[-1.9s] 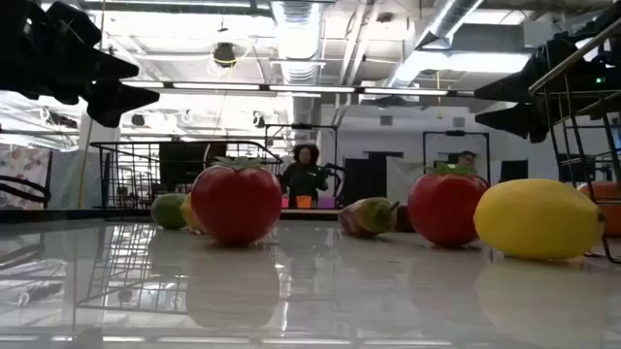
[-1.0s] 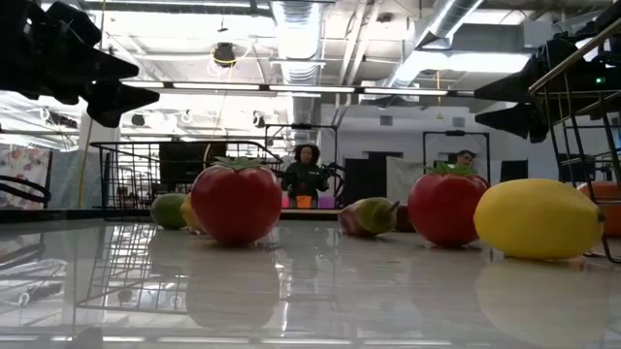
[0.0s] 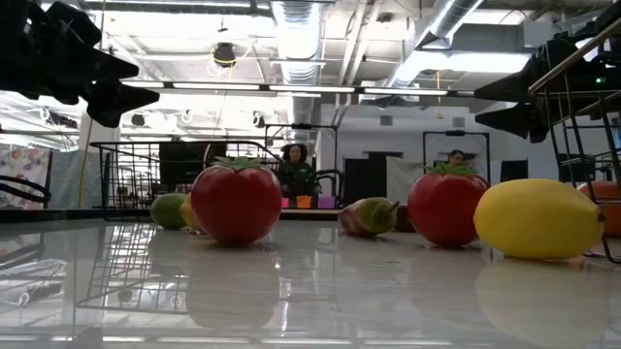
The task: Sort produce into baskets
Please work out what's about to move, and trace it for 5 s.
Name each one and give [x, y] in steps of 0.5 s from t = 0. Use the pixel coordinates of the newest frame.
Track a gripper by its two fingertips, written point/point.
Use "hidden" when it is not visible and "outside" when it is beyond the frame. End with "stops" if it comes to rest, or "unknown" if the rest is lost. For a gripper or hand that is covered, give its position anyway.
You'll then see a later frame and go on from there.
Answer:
robot's left gripper: [157, 98]/[138, 76] [157, 98]/[138, 76] [157, 98]/[138, 76] [157, 98]/[138, 75] [160, 90]/[145, 66] [159, 100]/[147, 71] [187, 70]/[177, 45] [202, 100]/[193, 75] [218, 168]/[234, 164] [220, 183]/[239, 181] [206, 210]/[224, 205]
robot's right gripper: [474, 98]/[476, 123] [474, 98]/[476, 123] [474, 98]/[476, 123] [474, 98]/[476, 123] [472, 96]/[477, 121] [471, 100]/[484, 123] [477, 53]/[472, 87] [451, 69]/[444, 98] [422, 89]/[417, 112] [428, 79]/[419, 105] [427, 76]/[418, 103]

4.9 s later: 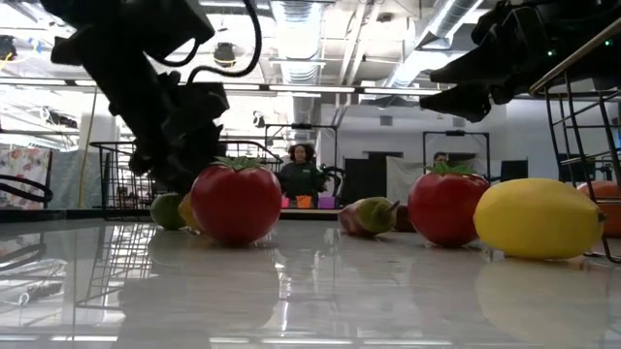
small yellow lemon: [204, 211] [203, 211] [219, 128] [229, 78] hidden hidden hidden hidden hidden hidden hidden
robot's left gripper: [209, 207]/[228, 201] [213, 206]/[223, 205] [248, 125]/[255, 116] [189, 111]/[202, 109] [209, 109]/[221, 101] [192, 171]/[186, 179] [181, 199]/[169, 207] [173, 202]/[165, 208] [215, 147]/[211, 145] [200, 167]/[197, 169] [184, 213]/[172, 224]

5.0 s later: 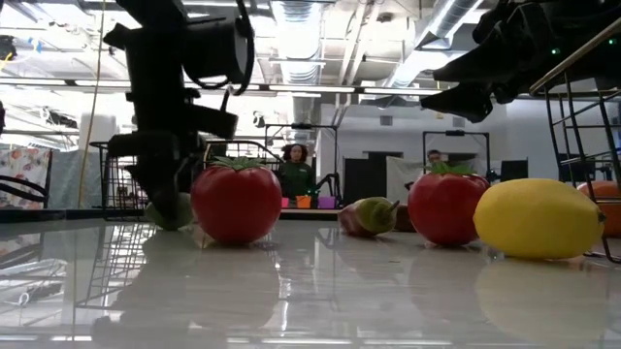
green lime: [170, 211] [188, 169] hidden hidden hidden hidden hidden hidden hidden [239, 208] [239, 208]
green lime: hidden hidden hidden hidden hidden [230, 213] [230, 213] [230, 210] [229, 170] [215, 87] [219, 149]
red tomato: [236, 203] [236, 203] [236, 203] [236, 203] [211, 202] [87, 196] hidden hidden hidden hidden hidden
robot's left gripper: [184, 213]/[172, 224] [191, 195]/[185, 199] [210, 103]/[219, 104] [207, 121]/[221, 118] [257, 114]/[262, 105] [264, 191]/[270, 188] [243, 188]/[252, 198] [234, 213]/[239, 226] [239, 176]/[242, 179] [204, 71]/[218, 77] [194, 103]/[211, 109]

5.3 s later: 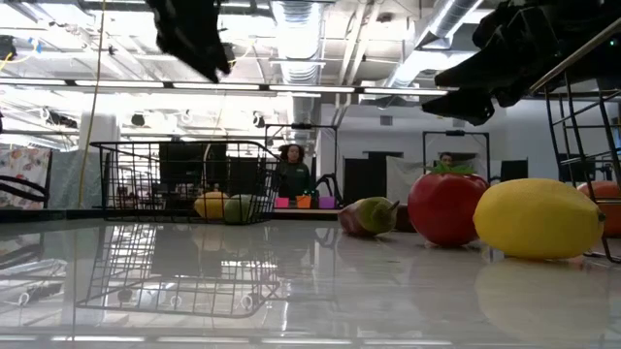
reddish carrot with green top: [368, 217] [368, 217] [368, 217] [368, 217] [370, 217] [373, 217] [353, 191] [313, 89] [280, 84] [342, 41] [351, 33]
robot's left gripper: [220, 82]/[230, 75] [315, 128]/[317, 128] [362, 179]/[356, 185] [377, 188]/[360, 192] [355, 209]/[330, 218] [373, 210]/[349, 223] [350, 210]/[341, 215] [308, 92]/[305, 93] [279, 98]/[279, 96] [358, 43]/[362, 37] [378, 15]/[382, 5]
robot's right gripper: [432, 81]/[421, 109] [423, 98]/[418, 120] [453, 81]/[444, 108] [455, 99]/[449, 128] [454, 75]/[445, 112] [452, 71]/[443, 108] [451, 66]/[441, 102] [449, 50]/[437, 87] [446, 55]/[437, 90] outside/[411, 25] outside/[384, 1]

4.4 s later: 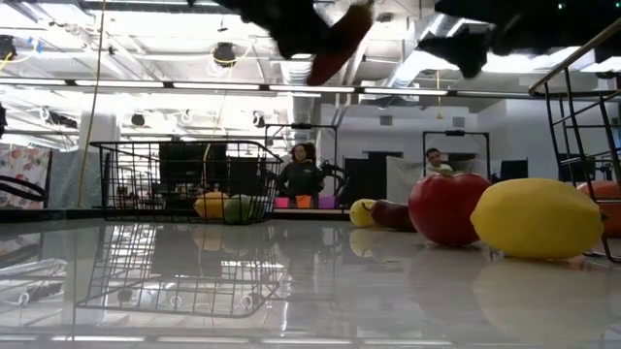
reddish carrot with green top: [341, 43] [350, 35] [359, 27] [368, 19] [408, 184] [466, 223] [466, 223] [466, 223] [466, 223] [466, 223] [511, 75]
robot's left gripper: [347, 52]/[350, 46] [376, 20]/[381, 12] [381, 6]/outside [378, 13]/[384, 2] outside [336, 41]/[341, 22] [350, 31]/[356, 11] [354, 30]/[357, 8] [333, 47]/[336, 30] [314, 31]/[318, 10] [309, 40]/[313, 21]
robot's right gripper: [433, 2]/[416, 40] outside/[392, 12] outside outside outside [467, 70]/[461, 83] [518, 171]/[516, 177] [523, 196]/[509, 200] [542, 243]/[520, 237] [517, 221]/[509, 220] [487, 74]/[477, 89]

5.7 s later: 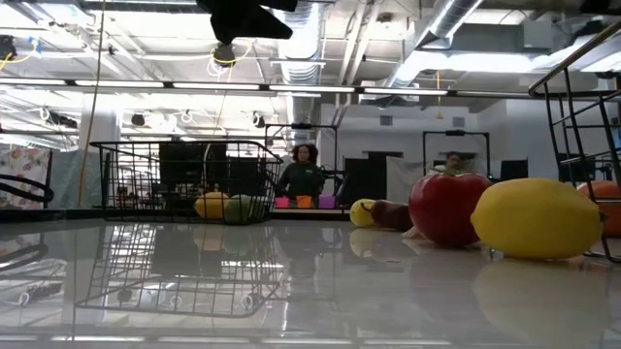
dark green cucumber: hidden hidden hidden hidden hidden [469, 145] [576, 20] hidden hidden hidden hidden
robot's left gripper: [291, 33]/[295, 8] [293, 34]/[298, 9] [289, 66]/[292, 42] [284, 63]/[285, 39] [283, 65]/[286, 42] [275, 43]/[277, 14] [271, 38]/[276, 7] [271, 38]/[275, 7] [312, 77]/[317, 46] [368, 111]/[378, 96] [380, 109]/[389, 101]
robot's right gripper: outside [470, 90]/[467, 100] [424, 172]/[423, 172] [425, 214]/[424, 210] [441, 230]/[438, 227] [453, 148]/[449, 154] outside/[570, 38] outside [521, 22]/[499, 52] [515, 76]/[503, 98] [471, 122]/[475, 133]

